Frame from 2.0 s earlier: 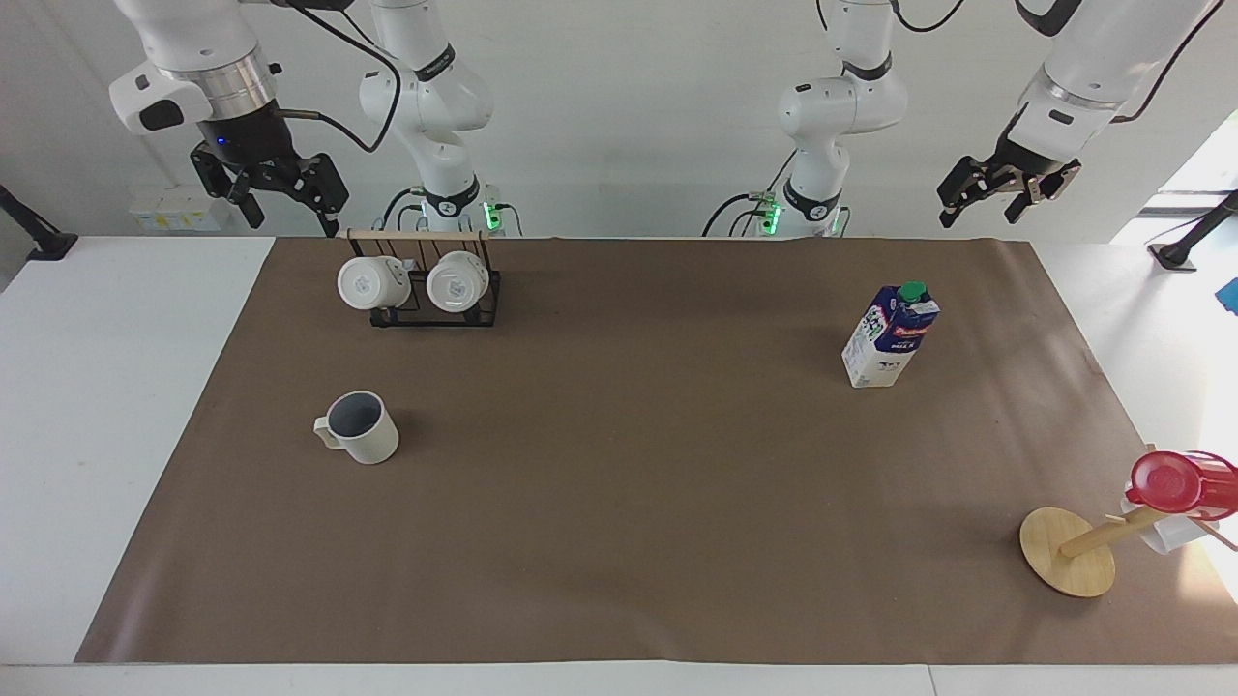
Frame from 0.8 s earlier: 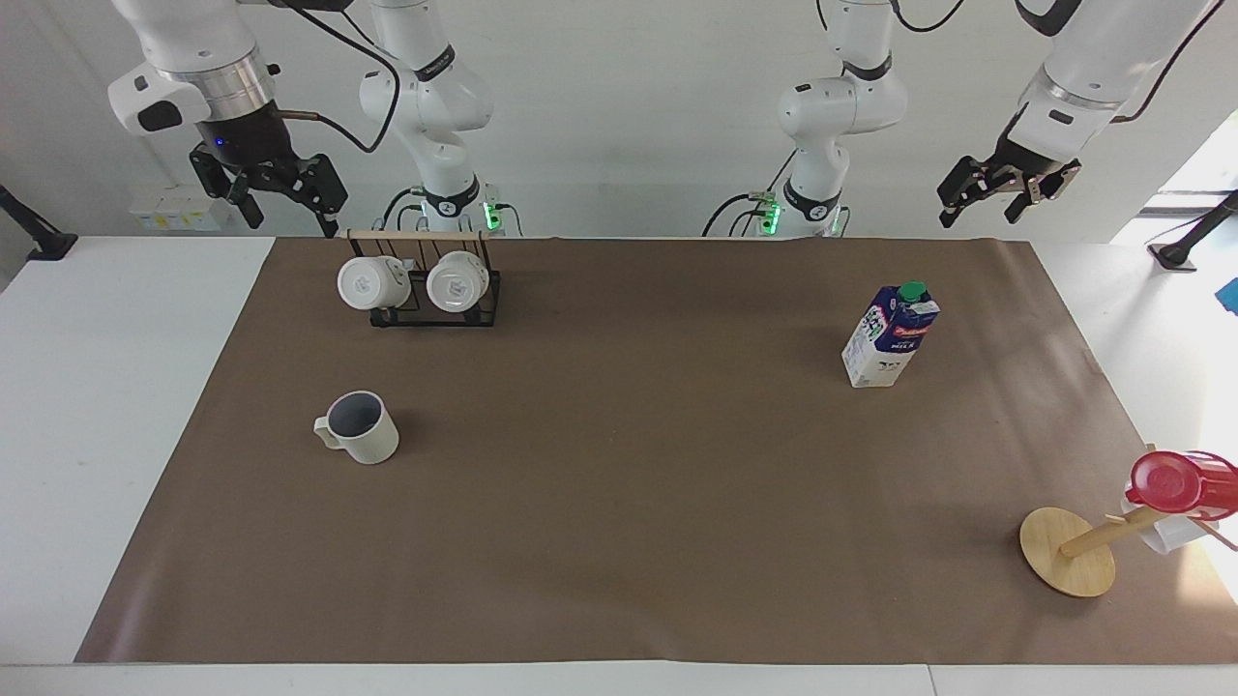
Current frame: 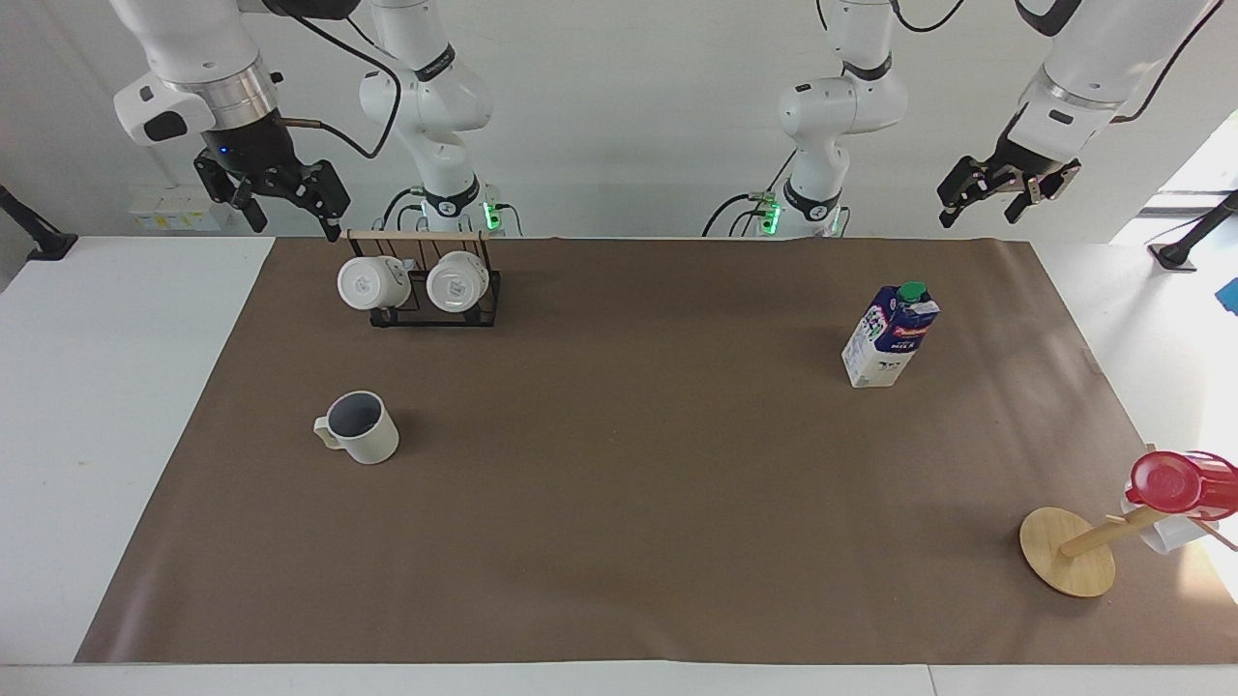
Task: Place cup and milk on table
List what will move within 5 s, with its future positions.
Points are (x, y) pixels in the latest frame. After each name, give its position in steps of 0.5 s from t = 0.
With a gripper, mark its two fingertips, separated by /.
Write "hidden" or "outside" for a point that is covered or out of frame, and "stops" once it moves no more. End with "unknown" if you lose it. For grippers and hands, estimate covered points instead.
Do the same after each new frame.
robot's left gripper: (949, 222)/(1009, 217) (949, 222)/(1009, 217) (949, 222)/(1009, 217) (949, 222)/(1009, 217) (949, 222)/(1009, 217) (946, 221)/(1006, 217) (944, 221)/(1005, 217) (943, 221)/(1003, 218) (915, 246)/(974, 244) (895, 273)/(954, 276) (893, 284)/(951, 289)
robot's right gripper: (262, 226)/(331, 236) (264, 228)/(332, 237) (261, 232)/(330, 242) (264, 278)/(332, 287) (280, 324)/(345, 332) (307, 358)/(368, 366) (333, 386)/(391, 392) (344, 406)/(400, 411) (357, 415)/(407, 419) (371, 419)/(396, 421) (382, 421)/(385, 421)

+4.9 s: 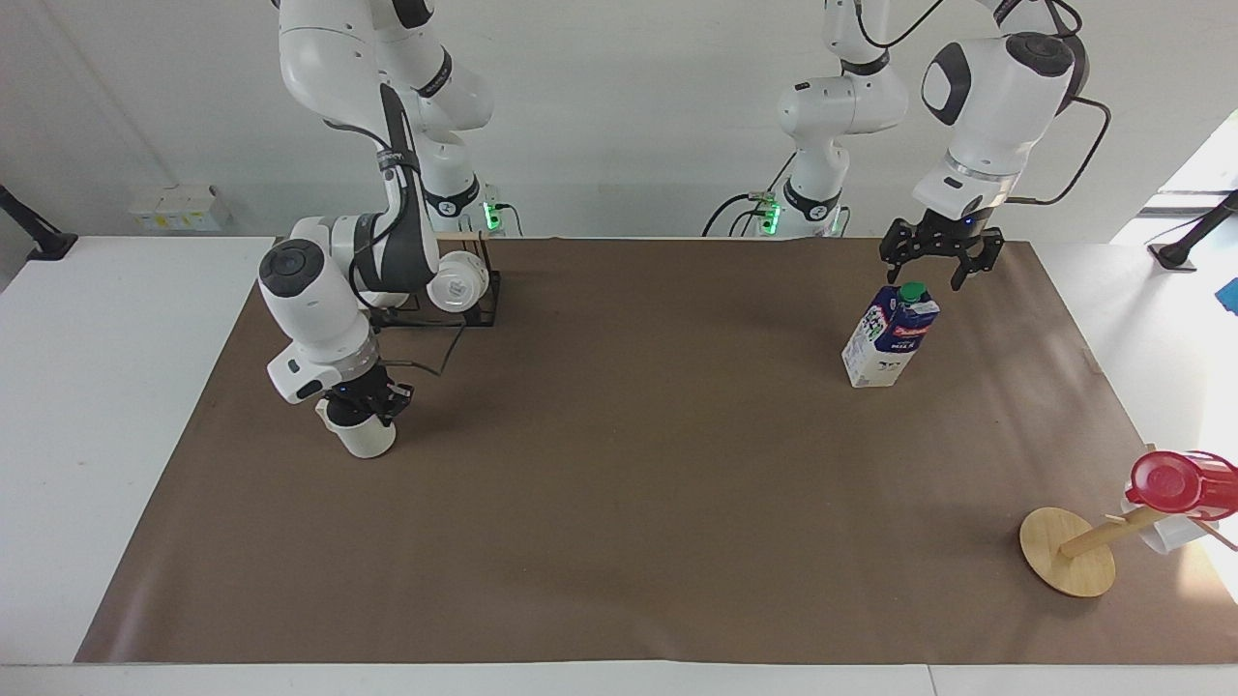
white mug with dark interior: (358, 423) (361, 429) (416, 425) (492, 407) (572, 388) (618, 378) (636, 372) (653, 368) stops
blue and white milk carton: (890, 336) (890, 336) (890, 336) (890, 336) (891, 336) (895, 338) (903, 336) (908, 319) (896, 307) (866, 305) (810, 301)
robot's left gripper: (894, 280)/(953, 286) (887, 299)/(944, 304) (884, 310)/(941, 315) (883, 315)/(937, 321) (888, 318)/(932, 322) (895, 317)/(929, 321) (904, 311)/(935, 314) (914, 294)/(945, 295) (906, 279)/(936, 279) (876, 277)/(905, 275) (811, 269)/(839, 267)
robot's right gripper: (382, 421)/(385, 421) (388, 426)/(391, 426) (448, 419)/(451, 419) (535, 391)/(538, 391) (616, 380)/(619, 381) (652, 375)/(655, 375) (662, 372)/(665, 372) (674, 364)/(679, 364) (658, 362)/(700, 363) (616, 354)/(675, 358) (506, 343)/(565, 357)

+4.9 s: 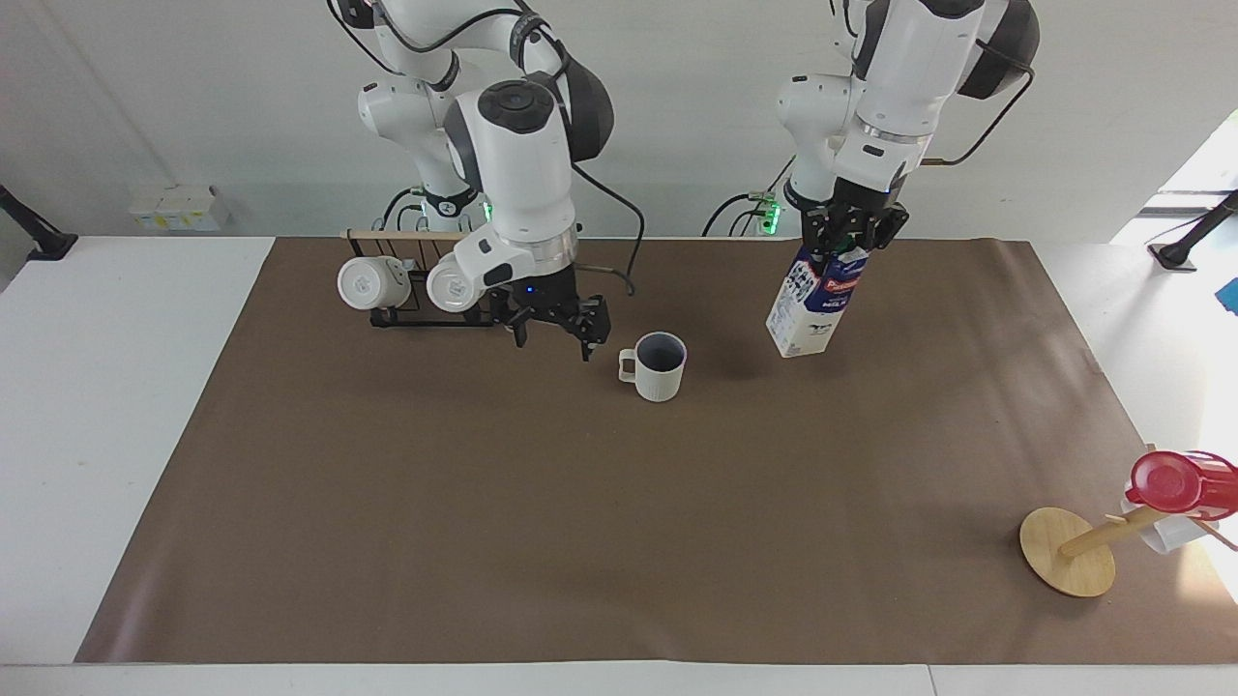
blue and white milk carton: (814, 302) (786, 299) (756, 324) (738, 342) (741, 349) stops
robot's left gripper: (821, 271)/(849, 269) (760, 276)/(787, 274) (733, 315)/(759, 313) (737, 323)/(763, 321) (738, 332)/(764, 329) (736, 334)/(767, 331) (729, 333)/(774, 329) (751, 308)/(809, 301) (850, 279)/(916, 278) (912, 265)/(978, 262) (901, 263)/(965, 262)
robot's right gripper: (525, 344)/(585, 356) (422, 335)/(477, 354) (351, 310)/(409, 327) (317, 277)/(380, 292) (305, 255)/(370, 269) (298, 257)/(364, 268) (299, 257)/(365, 268) (301, 257)/(367, 268) (299, 253)/(366, 264) (296, 248)/(364, 259) (293, 236)/(361, 247)

